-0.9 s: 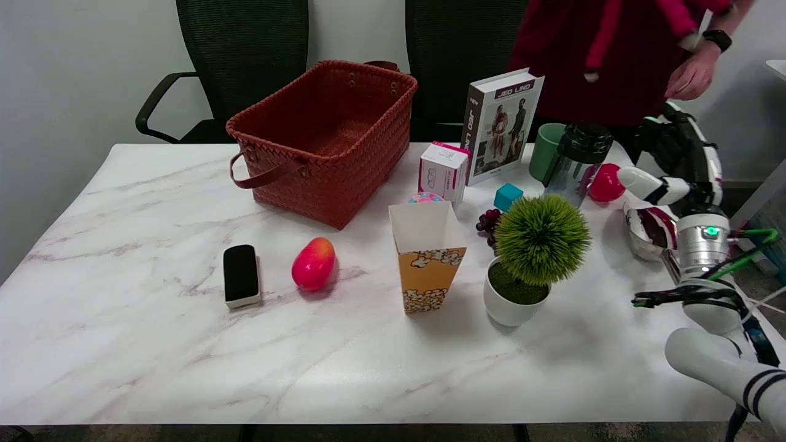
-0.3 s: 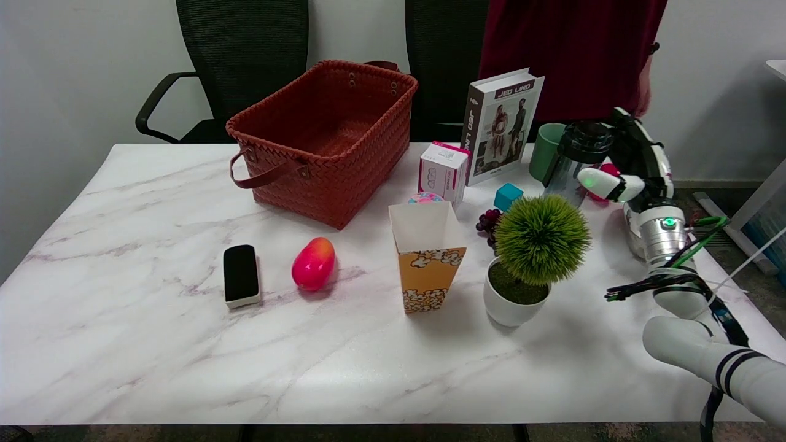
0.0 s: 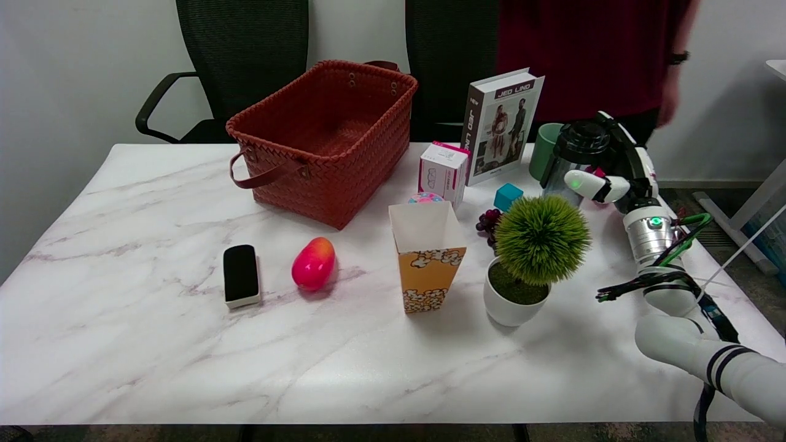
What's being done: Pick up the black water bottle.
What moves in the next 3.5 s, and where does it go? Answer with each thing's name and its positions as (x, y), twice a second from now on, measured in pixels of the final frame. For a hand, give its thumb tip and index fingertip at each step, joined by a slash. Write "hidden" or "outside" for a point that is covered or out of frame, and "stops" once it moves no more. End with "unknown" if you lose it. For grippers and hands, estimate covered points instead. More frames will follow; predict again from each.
five-fingered robot hand: (566, 177)/(599, 113) (560, 177)/(592, 113) (559, 178)/(592, 115) (552, 180)/(592, 122) (552, 175)/(593, 123) (553, 168)/(595, 123) (555, 155)/(601, 112) (555, 145)/(605, 102)
human hand with wristwatch: (661, 118)/(657, 128) (727, 128)/(727, 136) (734, 130)/(737, 136) (727, 128)/(729, 135) stops

